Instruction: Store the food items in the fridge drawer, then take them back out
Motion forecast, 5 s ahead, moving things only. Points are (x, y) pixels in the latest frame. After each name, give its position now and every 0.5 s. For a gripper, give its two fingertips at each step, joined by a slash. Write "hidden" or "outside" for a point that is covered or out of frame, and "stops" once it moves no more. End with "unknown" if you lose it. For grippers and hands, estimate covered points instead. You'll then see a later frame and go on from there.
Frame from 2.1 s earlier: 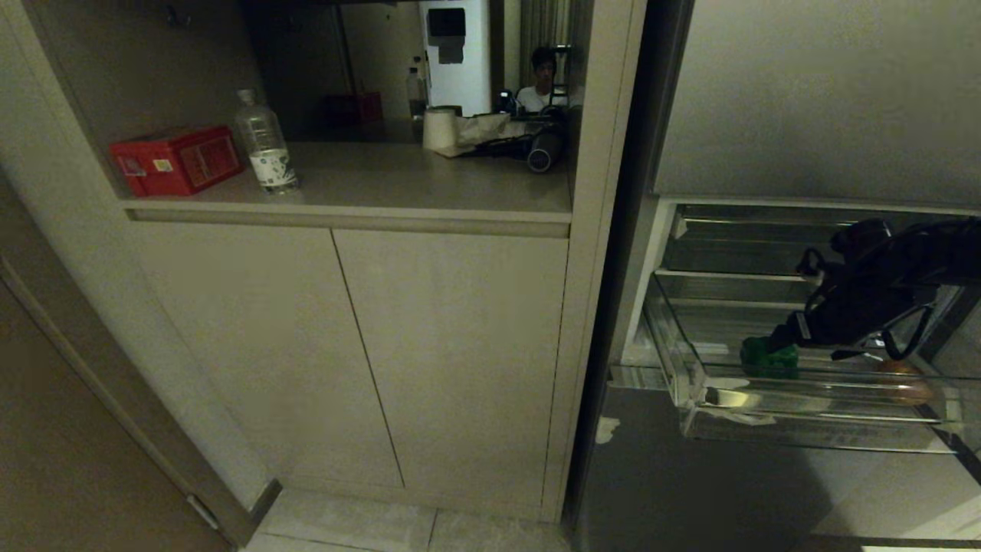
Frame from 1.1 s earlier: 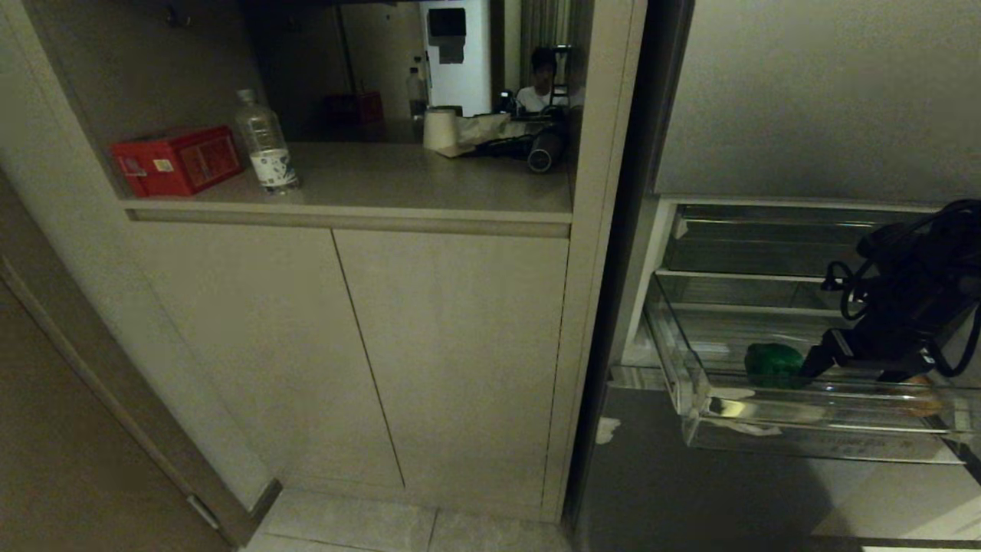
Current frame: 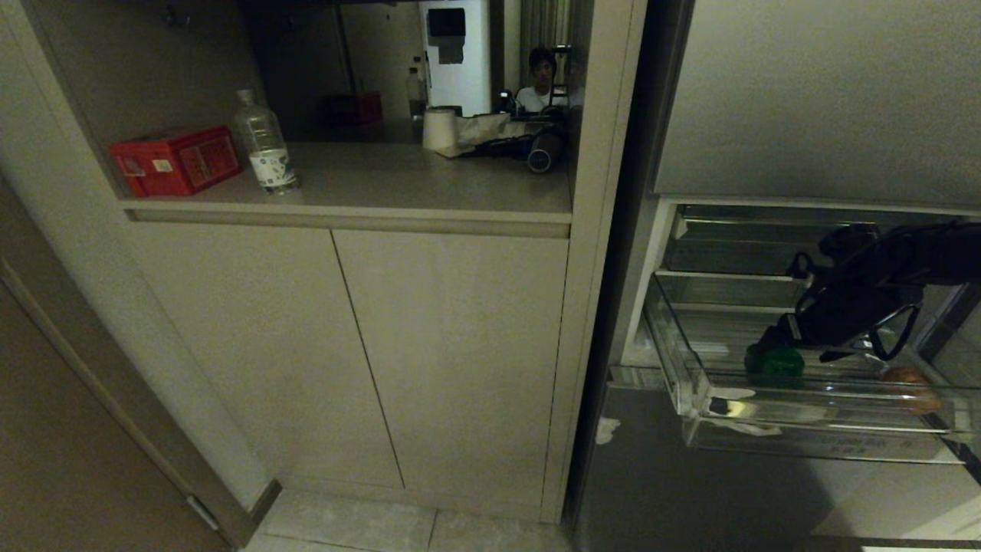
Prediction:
green bell pepper: (774, 365) (774, 365) (773, 364) (775, 362) (805, 349) (858, 337) (919, 334) (969, 333) hidden hidden hidden
robot's right gripper: (754, 346)/(818, 351) (736, 348)/(796, 352) (733, 356)/(792, 360) (744, 360)/(783, 363) (773, 334)/(817, 337) (820, 332)/(873, 336) (871, 328)/(933, 334) outside outside stops

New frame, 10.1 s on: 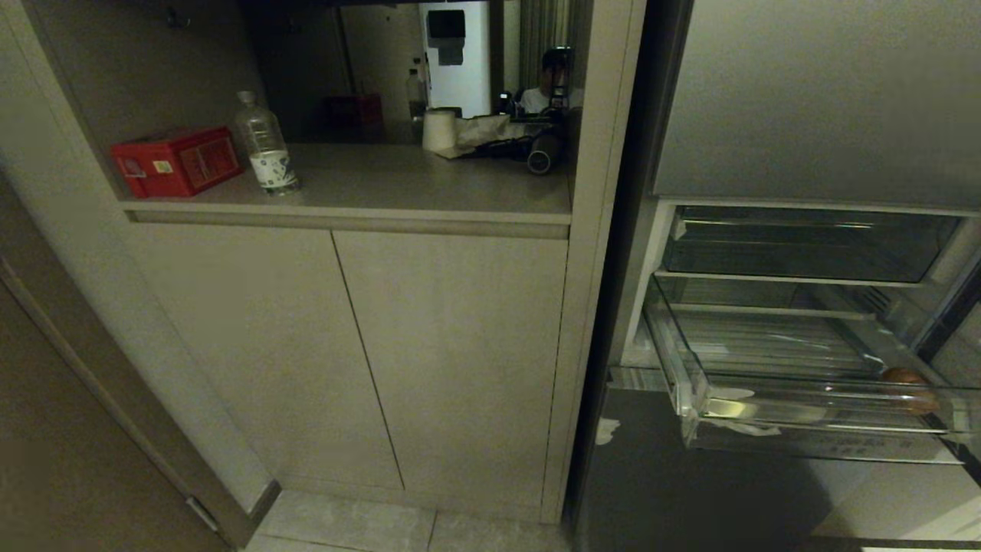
robot's right gripper: outside (946, 304)/outside (899, 292)/outside (892, 298)/outside (904, 292)/outside (901, 283)/outside (897, 292)/outside (888, 302)/outside (858, 306)/(944, 309) (871, 311)/(958, 316) (939, 331)/outside

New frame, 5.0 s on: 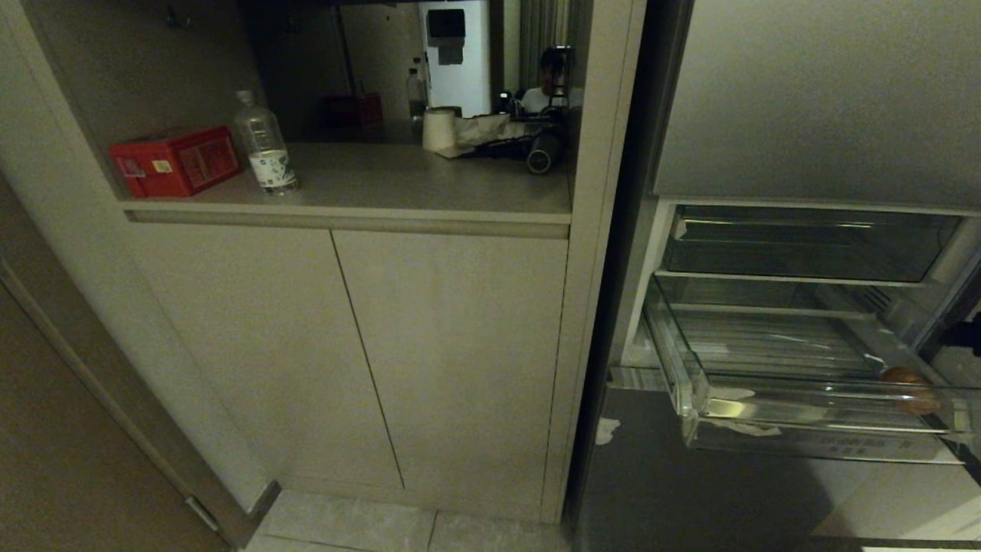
round orange-brown food item: (910, 391) (913, 395) (923, 405) (957, 445) (978, 469) stops
clear plastic fridge drawer: (806, 374) (808, 378) (816, 388) (847, 431) (866, 457) stops
robot's right gripper: (939, 331)/outside outside outside outside (971, 377)/outside (960, 411)/outside (961, 429)/outside (945, 424)/outside (929, 434)/outside (929, 445)/outside (929, 458)/outside

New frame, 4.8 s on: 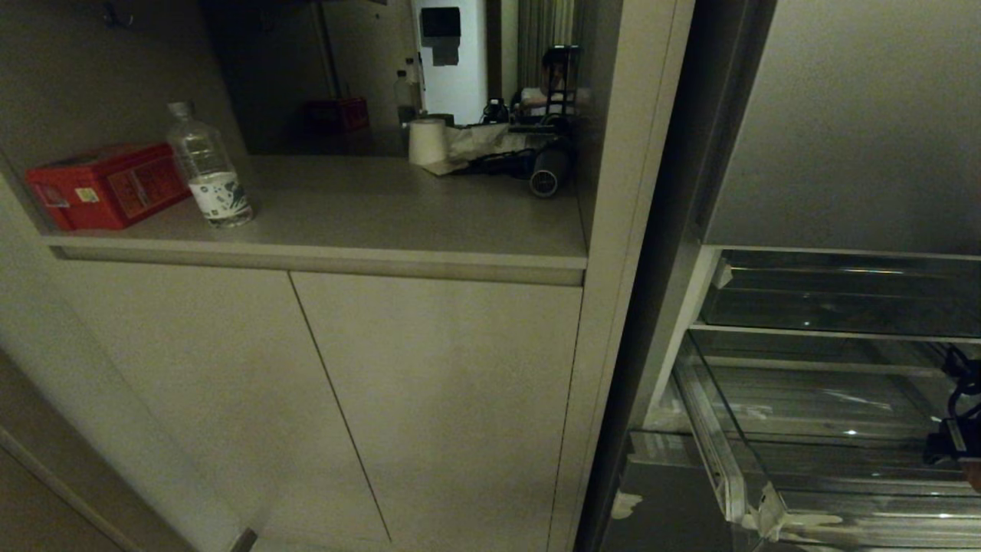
robot's right gripper: (928, 454)/outside (927, 459)/outside (939, 465)/outside (957, 467)/outside (974, 442)/outside outside outside outside outside outside outside

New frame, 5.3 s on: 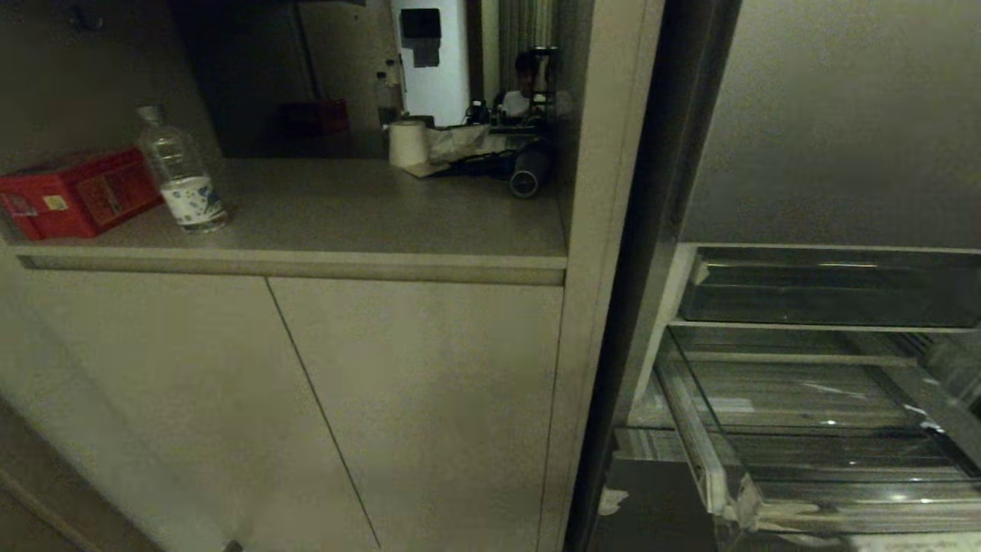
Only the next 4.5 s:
clear plastic fridge drawer: (840, 445) (693, 403) (636, 389) stops

